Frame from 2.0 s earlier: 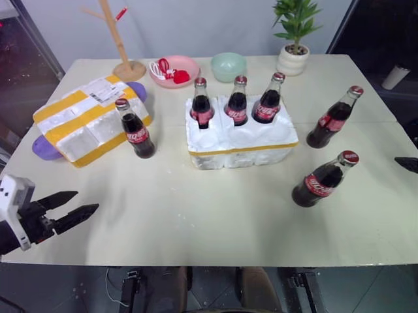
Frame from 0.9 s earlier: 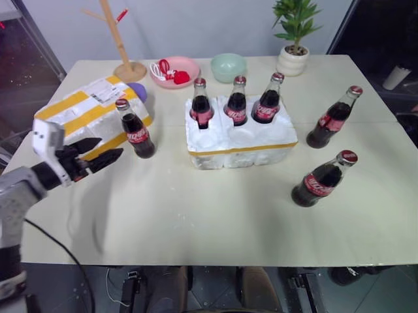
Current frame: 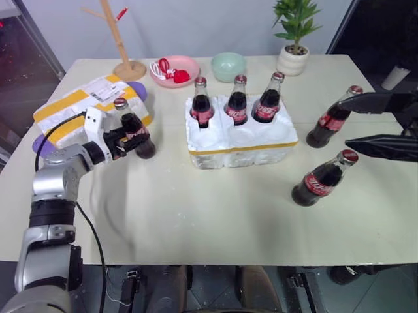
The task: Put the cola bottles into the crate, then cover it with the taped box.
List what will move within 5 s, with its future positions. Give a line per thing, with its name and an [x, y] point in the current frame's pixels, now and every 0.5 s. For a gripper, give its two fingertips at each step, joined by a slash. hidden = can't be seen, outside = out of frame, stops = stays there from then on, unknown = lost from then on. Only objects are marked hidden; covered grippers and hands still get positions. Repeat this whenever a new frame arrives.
glass cola bottle: [136, 130] [160, 80] [179, 98] [197, 117] [205, 127] stops
glass cola bottle: [323, 181] [323, 181] [323, 181] [323, 181] [323, 181] [323, 181] [325, 175] [297, 93] [245, 118] [246, 125] [240, 124]
left gripper: [133, 127]/[150, 136] [167, 81]/[182, 93] [178, 100]/[186, 120] [190, 120]/[190, 146] [211, 147]/[207, 177] [218, 152]/[215, 181] [215, 145]/[215, 174] [195, 129]/[202, 155] [197, 128]/[206, 154] [204, 129]/[210, 156] [214, 128]/[221, 156]
right gripper: [344, 142]/[337, 104] [340, 148]/[339, 113] [360, 154]/[366, 124] [381, 160]/[392, 135] [354, 193]/[374, 175] [310, 193]/[334, 181] [299, 177]/[323, 173] [262, 110]/[288, 99] [240, 132]/[258, 118] [310, 128]/[335, 117] [323, 127]/[351, 123]

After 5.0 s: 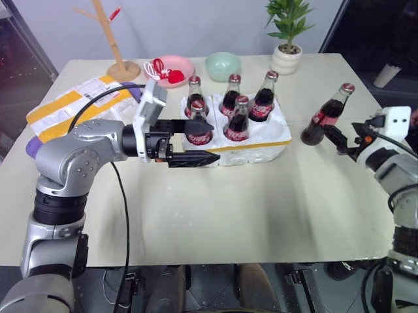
glass cola bottle: [327, 117] [327, 117] [341, 87] [293, 97] [272, 121] [272, 121] [277, 123] stops
white foam box with yellow tape: [91, 120] [91, 120] [91, 120] [91, 120] [91, 120] [91, 120] [91, 120] [94, 115] [122, 93] [219, 47] [249, 67]
left gripper: [214, 128]/[221, 156] [210, 128]/[217, 156] [209, 127]/[217, 155] [204, 125]/[213, 152] [191, 121]/[204, 149] [41, 156]/[72, 170] [37, 138]/[61, 156] [48, 131]/[57, 144] [66, 107]/[72, 118] [138, 52]/[142, 65] [169, 69]/[170, 82]
right gripper: [323, 127]/[351, 123] [308, 120]/[330, 113] [314, 94]/[338, 87] [269, 106]/[293, 97] [259, 118]/[283, 103] [321, 117]/[336, 98] [320, 133]/[327, 102] [332, 147]/[335, 109] [336, 146]/[344, 110] [341, 141]/[352, 109] [341, 134]/[354, 104]

